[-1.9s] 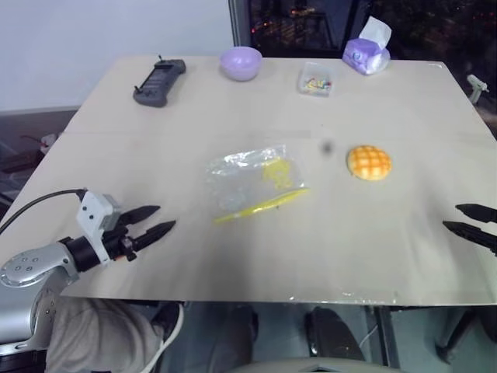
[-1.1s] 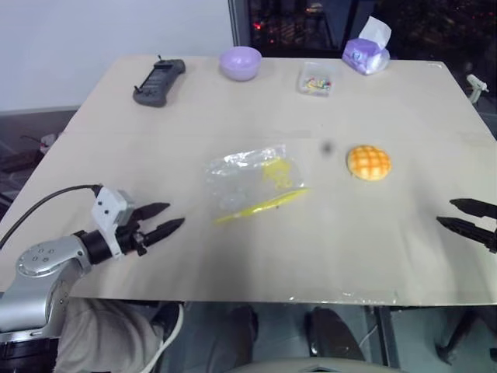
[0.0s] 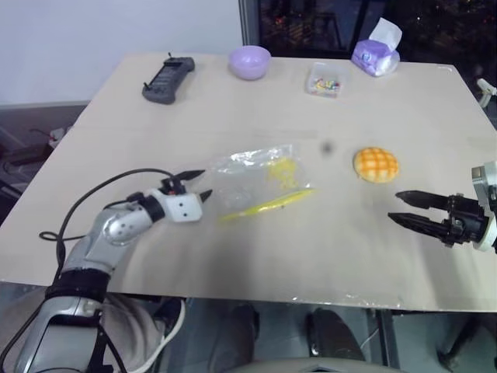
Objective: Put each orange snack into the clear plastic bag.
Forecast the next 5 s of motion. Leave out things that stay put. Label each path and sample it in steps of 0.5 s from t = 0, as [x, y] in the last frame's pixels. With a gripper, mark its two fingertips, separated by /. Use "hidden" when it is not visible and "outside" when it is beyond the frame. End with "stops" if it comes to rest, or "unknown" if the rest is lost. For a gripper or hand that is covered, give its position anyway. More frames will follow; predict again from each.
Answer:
clear plastic zip bag with yellow seal: [261, 182] [264, 181] [267, 180] [279, 180] [291, 180] [310, 175] [313, 167] [311, 160] [299, 168] [285, 163] [281, 157]
left gripper: [206, 170]/[213, 190] [214, 177]/[216, 189] [221, 184]/[220, 189] [238, 183]/[236, 193] [252, 184]/[249, 200] [266, 161]/[272, 169] [285, 152]/[288, 156] [287, 148]/[288, 150] [270, 155]/[271, 158] [260, 115]/[273, 129] [264, 155]/[275, 173]
right gripper: [395, 194]/[388, 214] [397, 197]/[389, 218] [398, 200]/[390, 221] [393, 201]/[383, 221] [385, 201]/[374, 221] [358, 191]/[348, 211] [350, 179]/[340, 201] [345, 178]/[343, 187] [342, 166]/[341, 172] [328, 158]/[327, 162] [325, 158]/[323, 162]

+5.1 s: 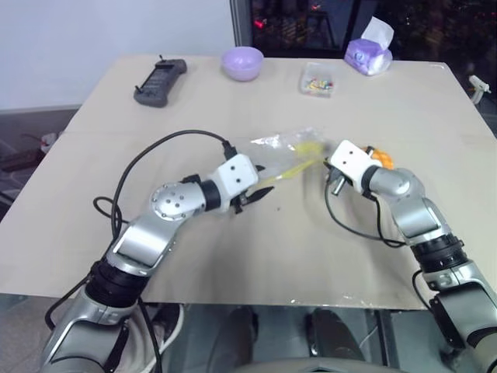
clear plastic zip bag with yellow seal: [280, 155] [281, 155] [281, 155] [281, 155] [283, 155] [286, 157] [288, 160] [290, 161] [294, 162] [303, 159] [302, 152]
left gripper: [266, 168]/[275, 186] [267, 169]/[276, 186] [269, 170]/[276, 186] [274, 176]/[276, 179] [275, 174]/[276, 176] [276, 175]/[278, 178] [278, 176]/[280, 179] [283, 177]/[284, 181] [290, 178]/[291, 181] [287, 163]/[287, 166] [287, 163]/[287, 166]
right gripper: [325, 159]/[323, 162] [324, 158]/[322, 162] [322, 158]/[320, 162] [322, 156]/[319, 162] [323, 150]/[316, 162] [312, 152]/[307, 162] [304, 163]/[301, 169] [300, 166]/[298, 175] [301, 148]/[299, 183] [325, 152]/[310, 185] [410, 133]/[380, 150]

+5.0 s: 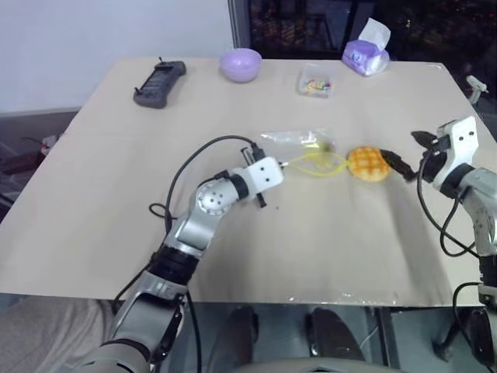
clear plastic zip bag with yellow seal: [302, 152] [300, 151] [293, 148] [290, 147] [292, 148] [299, 155] [305, 160] [309, 164] stops
round orange waffle-pattern bun: [369, 163] [369, 163] [362, 161] [354, 159] [333, 171] [329, 173] [321, 170] stops
left gripper: [287, 163]/[287, 166] [283, 162]/[284, 164] [278, 161]/[278, 163] [276, 161]/[276, 163] [280, 162]/[281, 165] [290, 169]/[292, 172] [297, 174]/[298, 177] [302, 177]/[303, 180] [300, 176]/[301, 179] [298, 175]/[299, 178] [296, 173]/[297, 176]
right gripper: [410, 133]/[380, 150] [384, 152]/[362, 162] [372, 155]/[355, 164] [363, 154]/[353, 161] [343, 164]/[334, 174] [338, 166]/[328, 175] [330, 162]/[317, 173] [328, 157]/[311, 173] [337, 159]/[325, 170] [345, 161]/[339, 168] [352, 162]/[349, 167]

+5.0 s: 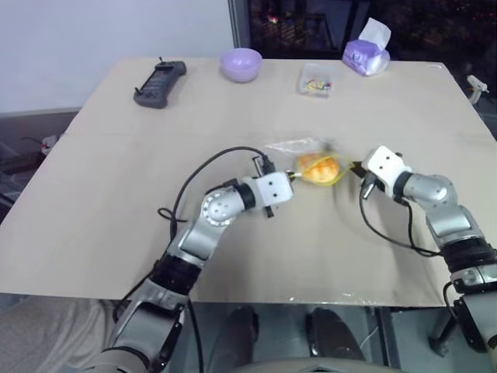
clear plastic zip bag with yellow seal: [308, 162] [306, 126] [295, 145] [297, 149] [298, 153] stops
round orange waffle-pattern bun: [318, 168] [304, 124] [294, 148] [297, 152] [299, 155] stops
left gripper: [296, 173]/[297, 176] [280, 123]/[282, 127] [287, 148]/[288, 152] [290, 154]/[292, 157] [294, 159]/[296, 163] stops
right gripper: [352, 162]/[349, 167] [364, 127]/[362, 131] [349, 150]/[348, 155] [330, 151]/[328, 160] [310, 153]/[308, 166] [298, 155]/[297, 168] [297, 160]/[296, 167] [296, 159]/[295, 169] [295, 152]/[294, 172] [295, 157]/[294, 166] [296, 158]/[295, 167]

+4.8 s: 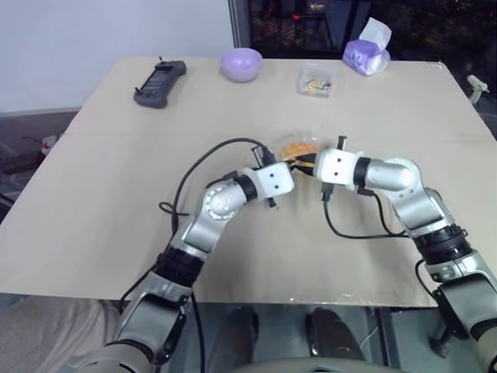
clear plastic zip bag with yellow seal: [301, 155] [301, 155] [302, 154] [304, 153] [303, 151] [302, 148] [301, 145] [307, 131] [310, 145] [314, 183] [319, 187]
round orange waffle-pattern bun: [301, 156] [301, 156] [302, 156] [303, 157] [303, 153] [303, 150] [302, 146] [308, 134] [315, 147] [320, 179] [322, 180]
left gripper: [295, 160]/[297, 164] [296, 161]/[298, 165] [295, 159]/[296, 162] [292, 155]/[294, 159] [284, 150]/[285, 153] [277, 144]/[278, 147] [269, 138]/[271, 141] [272, 112]/[273, 116] [267, 127]/[271, 135] [241, 182]/[253, 198] [218, 189]/[235, 208]
right gripper: [295, 158]/[294, 166] [297, 159]/[296, 167] [299, 159]/[299, 165] [303, 156]/[303, 162] [315, 154]/[315, 159] [324, 152]/[324, 157] [334, 150]/[334, 155] [346, 117]/[345, 123] [357, 133]/[354, 142] [380, 192]/[374, 206] [410, 187]/[399, 206]

